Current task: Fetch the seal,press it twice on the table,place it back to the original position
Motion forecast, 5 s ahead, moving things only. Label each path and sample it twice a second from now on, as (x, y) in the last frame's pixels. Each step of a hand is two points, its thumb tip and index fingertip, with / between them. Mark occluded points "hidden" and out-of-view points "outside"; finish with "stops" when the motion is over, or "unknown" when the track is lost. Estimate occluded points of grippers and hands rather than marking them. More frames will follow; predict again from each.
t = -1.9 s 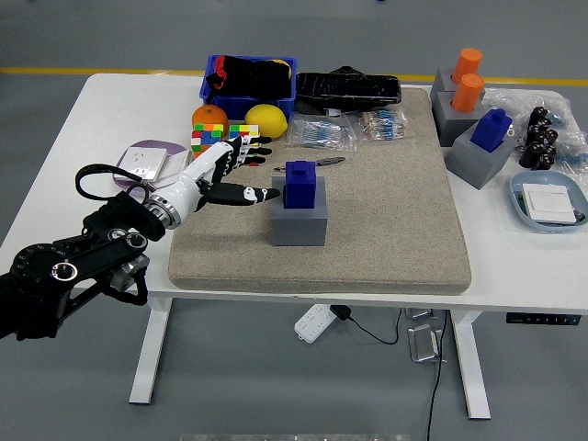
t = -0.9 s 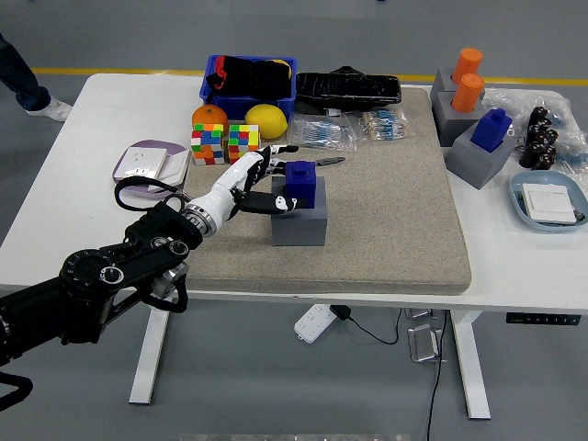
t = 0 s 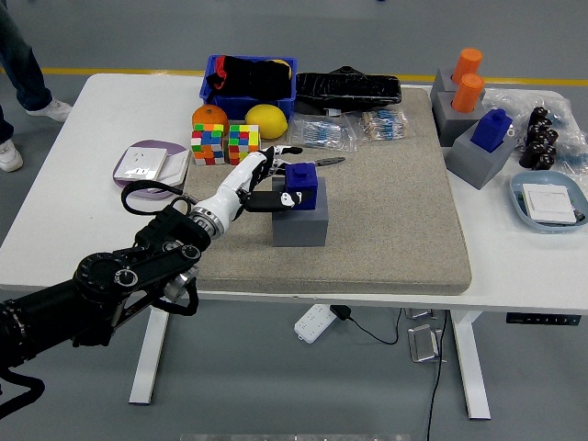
blue square seal: (301, 186) (302, 184) (290, 158) (256, 169) (218, 191) (214, 200) (236, 161) (286, 171) (296, 176) (300, 180) (305, 183)
black and white robot hand: (311, 196)/(301, 151) (312, 190)/(305, 150) (300, 163)/(290, 124) (267, 172)/(254, 138) (229, 191)/(214, 163) (225, 200)/(210, 174) (246, 164)/(233, 131) (295, 175)/(287, 140) (305, 181)/(299, 145) (309, 184)/(303, 149) (315, 189)/(309, 152)

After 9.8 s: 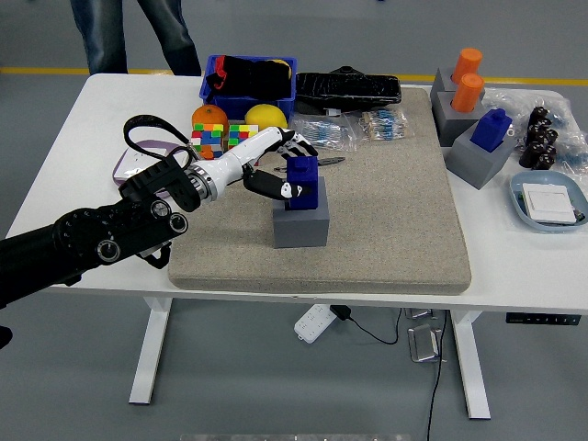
black and white robot hand: (311, 191)/(316, 154) (311, 191)/(317, 154) (308, 189)/(316, 153) (302, 190)/(311, 155) (304, 202)/(314, 166) (302, 203)/(310, 166) (300, 205)/(308, 153) (300, 166)/(293, 119) (260, 101)/(236, 81) (171, 81)/(144, 64) (120, 76)/(92, 60)

